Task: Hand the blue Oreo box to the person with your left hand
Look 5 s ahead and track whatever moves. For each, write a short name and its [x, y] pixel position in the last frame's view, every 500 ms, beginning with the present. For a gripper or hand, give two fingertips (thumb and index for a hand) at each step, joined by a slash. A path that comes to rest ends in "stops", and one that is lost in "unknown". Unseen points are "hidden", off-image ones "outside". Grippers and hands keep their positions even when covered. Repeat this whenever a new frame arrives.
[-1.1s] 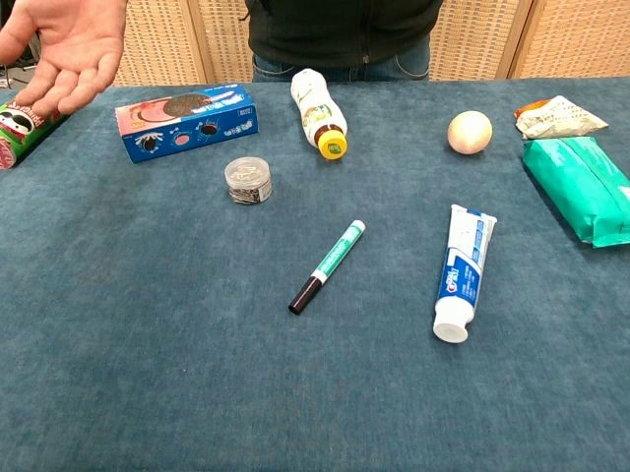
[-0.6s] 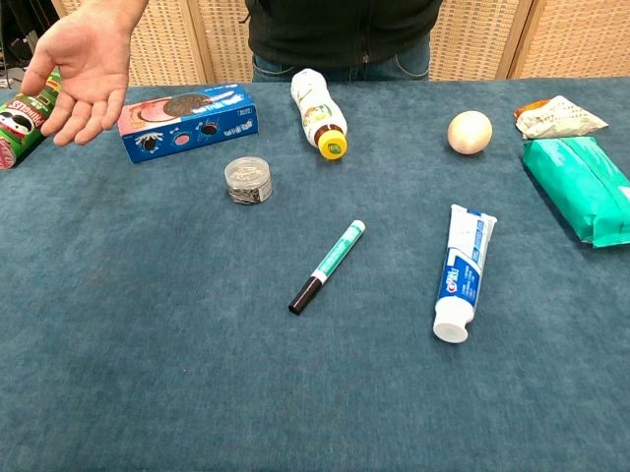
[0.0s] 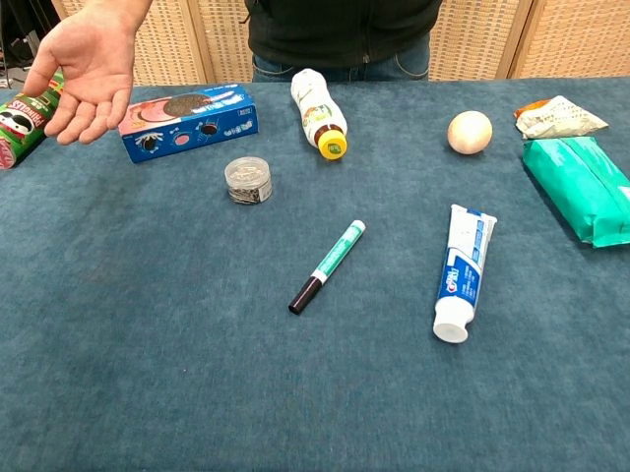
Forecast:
blue Oreo box: [187, 122] [187, 122] [187, 122] [187, 122] [180, 119] [136, 101] [66, 62] [0, 18] hidden hidden [144, 6]
robot gripper: outside [58, 133]/[64, 90] [111, 138]/[113, 96] [135, 150]/[134, 105] [134, 146]/[130, 105] [87, 109]/[88, 75] outside outside outside outside outside
person's hand: [30, 91]/[49, 132] [33, 90]/[50, 129] [49, 87]/[58, 123] [59, 87]/[69, 122] [61, 88]/[71, 124] [62, 88]/[72, 124] [57, 86]/[66, 123] [49, 83]/[57, 120] [40, 77]/[46, 113] [33, 71]/[38, 106] [32, 69]/[38, 102]

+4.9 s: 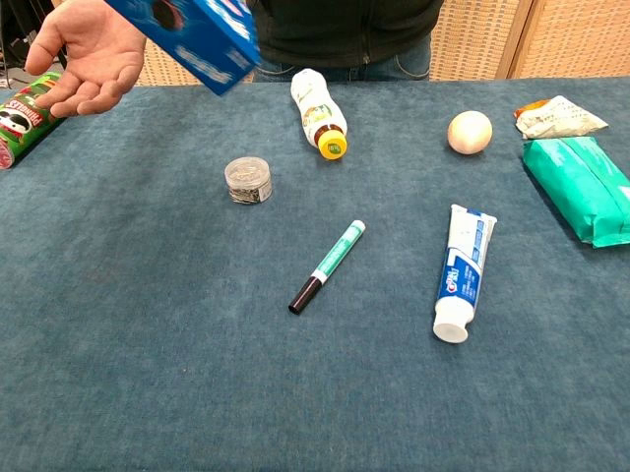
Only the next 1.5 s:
blue Oreo box: [157, 2] [91, 22] [81, 41] [87, 52]
person's hand: [33, 70]/[39, 103] [29, 67]/[33, 99] [25, 63]/[34, 83] [28, 61]/[39, 85]

